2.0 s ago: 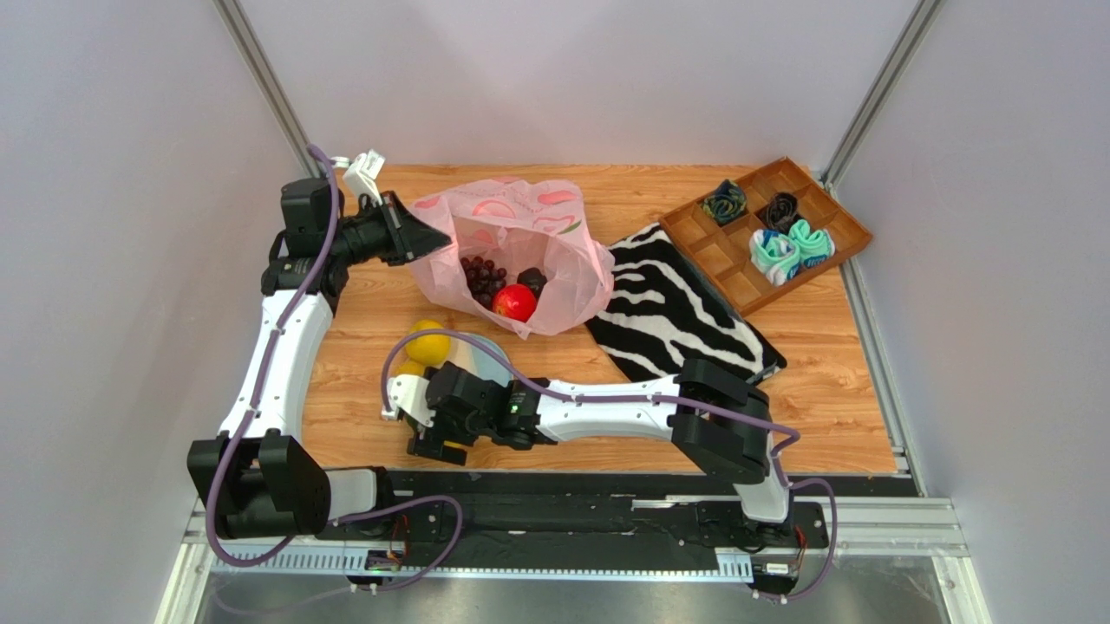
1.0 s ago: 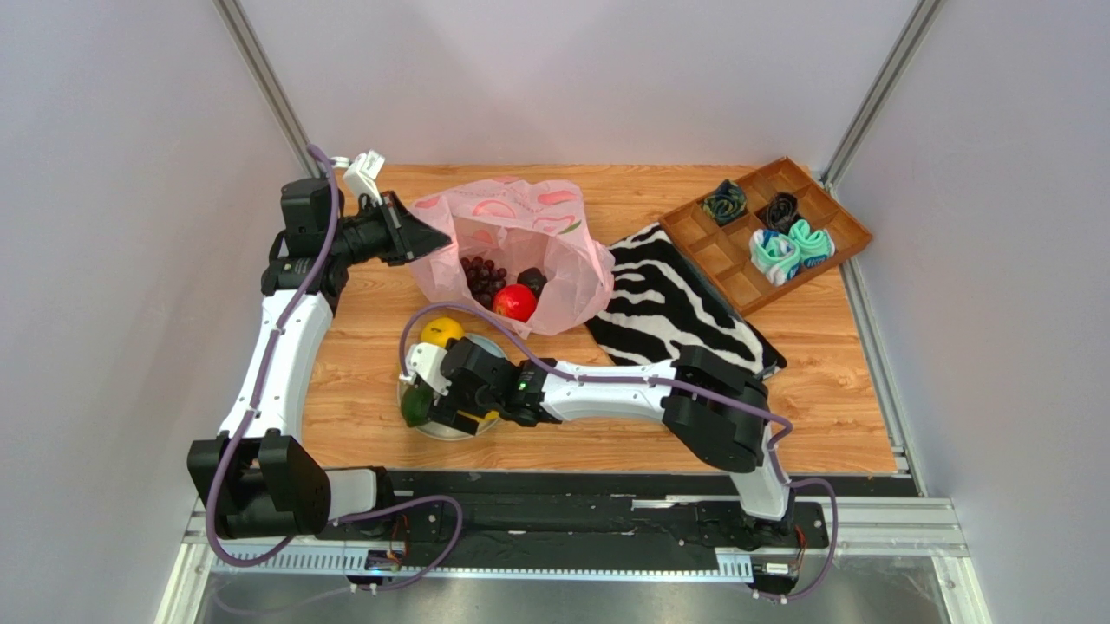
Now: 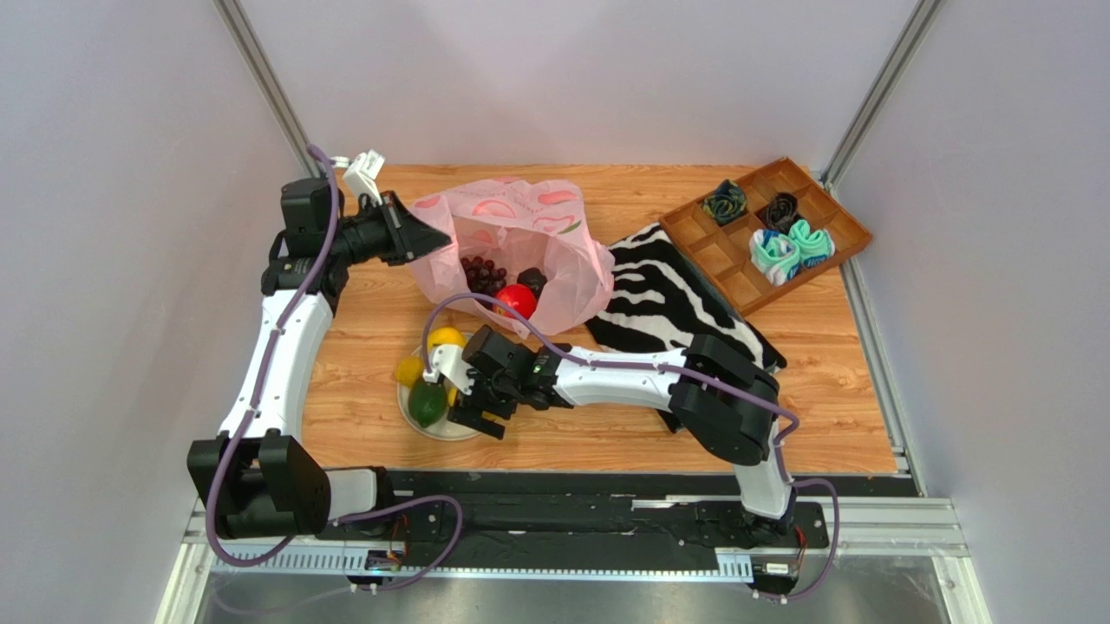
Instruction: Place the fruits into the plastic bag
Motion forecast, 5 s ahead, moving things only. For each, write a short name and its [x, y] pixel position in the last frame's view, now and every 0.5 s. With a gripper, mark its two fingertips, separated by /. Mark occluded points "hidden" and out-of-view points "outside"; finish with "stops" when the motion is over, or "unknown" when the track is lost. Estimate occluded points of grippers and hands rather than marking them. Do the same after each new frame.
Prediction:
orange-yellow mango: [470, 397] [470, 394] [484, 359] [499, 271] hidden hidden hidden hidden [505, 267] stops
robot's right gripper: [479, 427]/[490, 385] [484, 415]/[492, 386] [496, 389]/[508, 359] [508, 297]/[529, 275] [510, 284]/[534, 267] [514, 279]/[540, 261] [510, 280]/[543, 258] [511, 284]/[546, 265] [460, 343]/[484, 317] [425, 370]/[450, 338] [432, 359]/[461, 329]

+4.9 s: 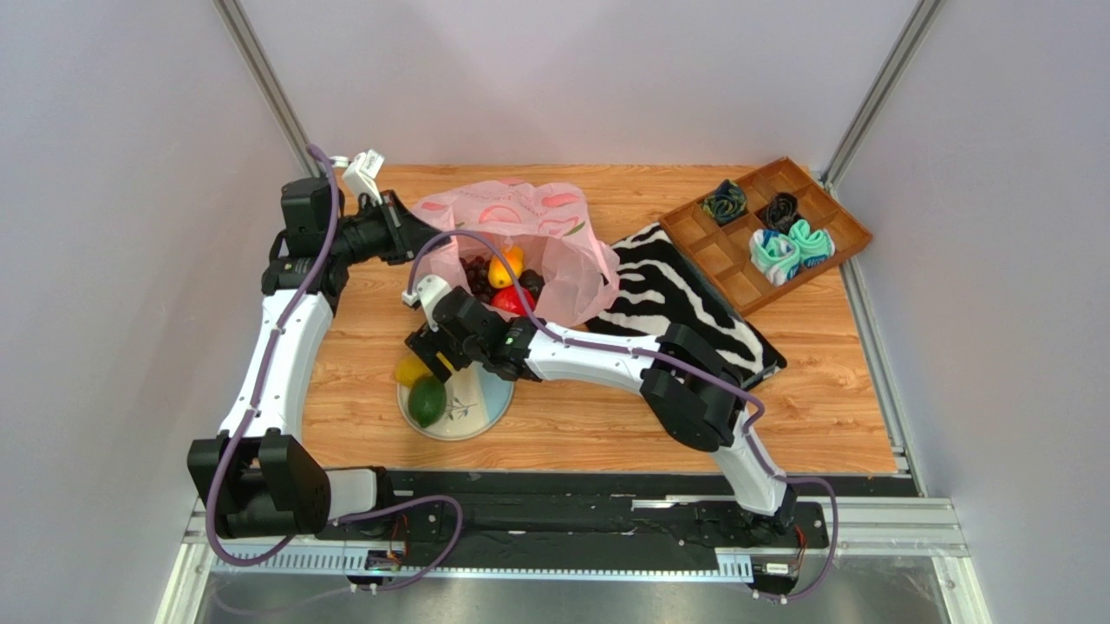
large yellow lemon: [446, 348] hidden hidden [439, 355] [479, 312] [522, 263] [496, 272] [485, 289] [486, 296] [483, 295] [476, 293]
robot's right gripper: [431, 360]/[460, 330] [432, 359]/[459, 330] [435, 356]/[457, 332] [436, 363]/[456, 335] [464, 335]/[485, 305] [516, 269]/[544, 250] [486, 281]/[513, 266] [466, 299]/[495, 282] [464, 302]/[501, 280] [482, 292]/[521, 271] [464, 317]/[497, 291]

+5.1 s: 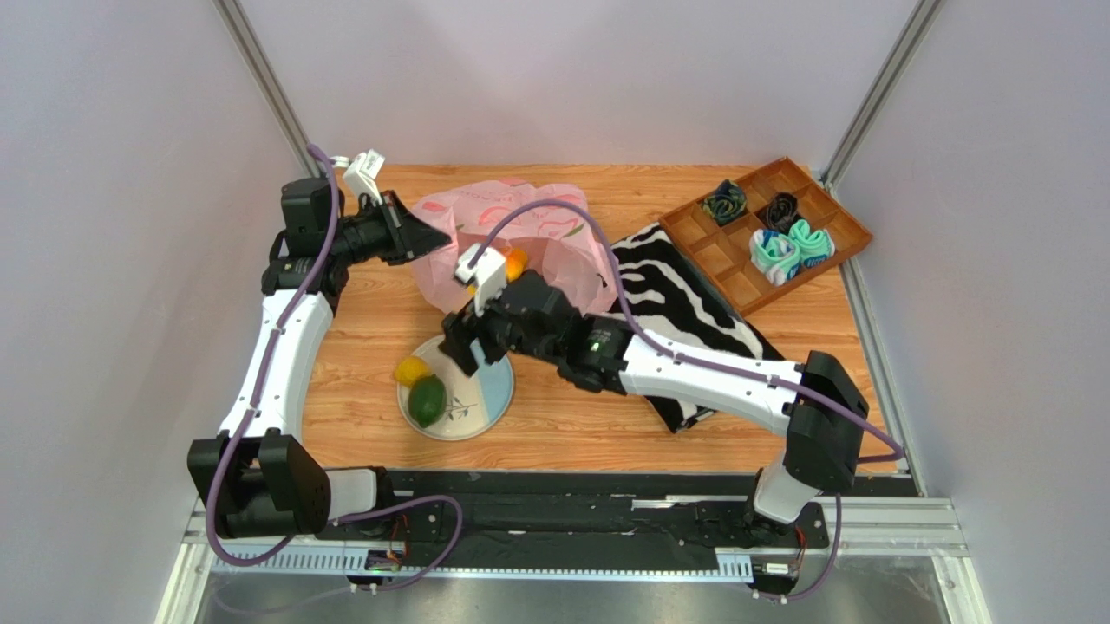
green avocado: [427, 400] [427, 400] [427, 400] [427, 400] [427, 399] [476, 389] hidden hidden hidden hidden hidden
robot's right gripper: [442, 344]/[474, 313] [406, 408]/[440, 378] [408, 402]/[447, 379] [414, 405]/[452, 385] [418, 402]/[447, 386] [466, 395]/[495, 376] [487, 271]/[520, 261] [508, 283]/[539, 273] [509, 284]/[546, 273] [502, 283]/[545, 270] [505, 280]/[548, 257]

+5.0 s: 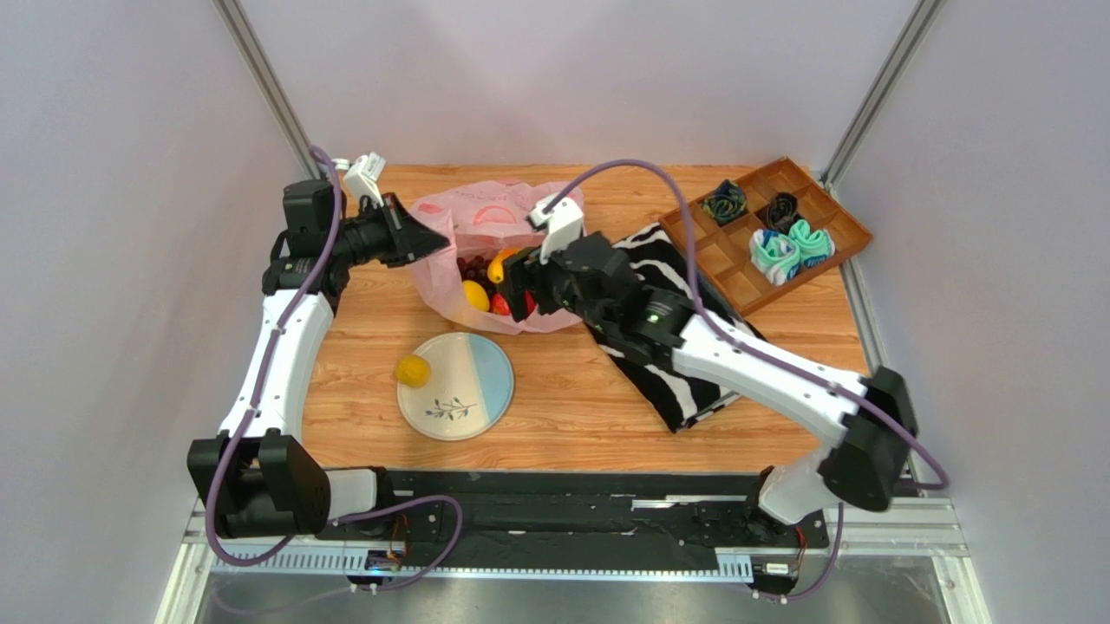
pink plastic bag: [508, 257] [508, 257] [500, 252] [487, 239] [488, 244] [494, 246] stops
orange-yellow mango: [505, 267] [505, 267] [505, 267] hidden [517, 241] stops
large yellow lemon: [474, 296] [474, 296] [473, 283] [470, 249] [466, 258] stops
green avocado: hidden [536, 267] [536, 267] hidden hidden hidden [543, 244] [543, 244] [543, 244] [543, 244] hidden
small yellow-orange fruit: [413, 371] [413, 371] [413, 371] [413, 371] [413, 371] [413, 371] [413, 371] [413, 371] hidden hidden [443, 296]
red apple: [512, 305] [512, 305] [516, 286] [527, 237] [509, 246] hidden [513, 257] stops
robot's left gripper: [448, 240]/[448, 240] [447, 240]/[447, 240] [446, 234]/[446, 234] [410, 163]/[410, 163] [419, 208]/[419, 208] stops
robot's right gripper: [501, 285]/[543, 263] [576, 279]/[618, 266] [591, 267]/[592, 266] [559, 178]/[559, 178] [543, 216]/[565, 206] [491, 252]/[534, 226] [412, 382]/[443, 355] [394, 382]/[422, 356] [402, 382]/[426, 357] [412, 381]/[429, 361] [438, 312]/[458, 288]

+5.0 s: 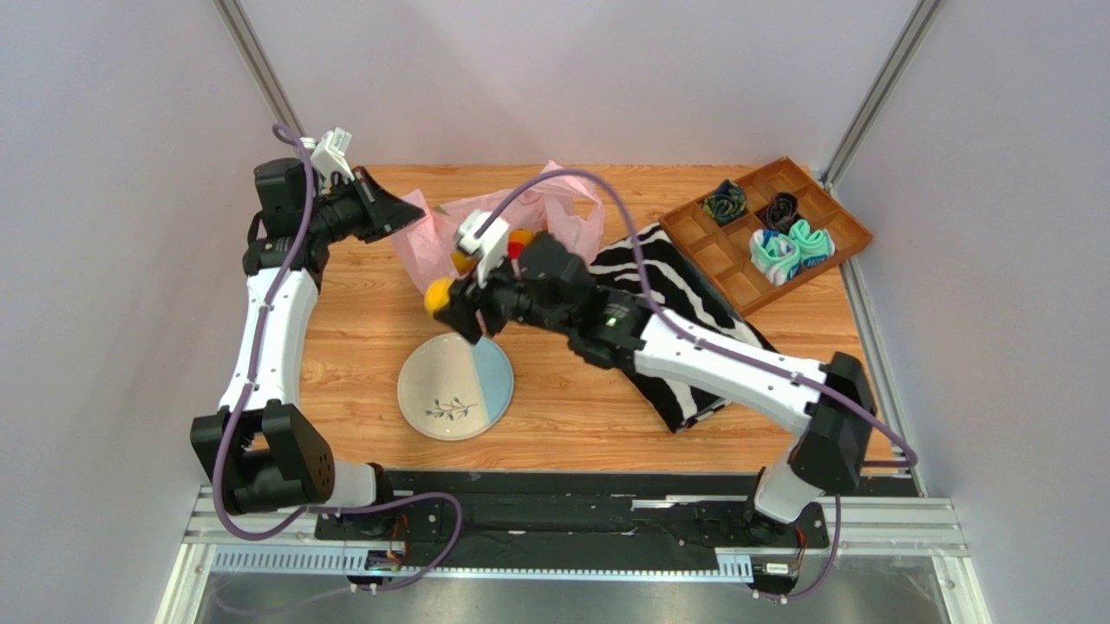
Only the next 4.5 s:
pink plastic bag: [498, 244] [498, 246] [498, 246] [498, 248] [498, 251] [494, 211] [470, 208] [446, 241] stops
orange-yellow mango: [517, 241] hidden hidden [517, 244] [517, 243] hidden hidden hidden [456, 241] [456, 241]
green avocado: hidden hidden hidden [543, 248] [543, 248] hidden hidden [486, 233] stops
small yellow-orange fruit: [442, 298] [466, 259] [469, 264] hidden hidden hidden hidden hidden hidden hidden
robot's left gripper: [424, 211]/[424, 211] [425, 211]/[425, 211] [427, 211]/[427, 211] [427, 212]/[427, 212] [427, 211]/[427, 211] [419, 162]/[419, 162] [389, 103]/[389, 103] [377, 155]/[406, 145] [335, 170]/[381, 164] [334, 238]/[385, 236]
robot's right gripper: [438, 312]/[458, 288] [480, 273]/[504, 256] [485, 273]/[525, 249] [501, 235]/[547, 208] [574, 222]/[623, 206] [577, 157]/[578, 157] [546, 140]/[547, 140] [517, 182]/[544, 171] [522, 198]/[556, 180] [634, 219]/[678, 208]

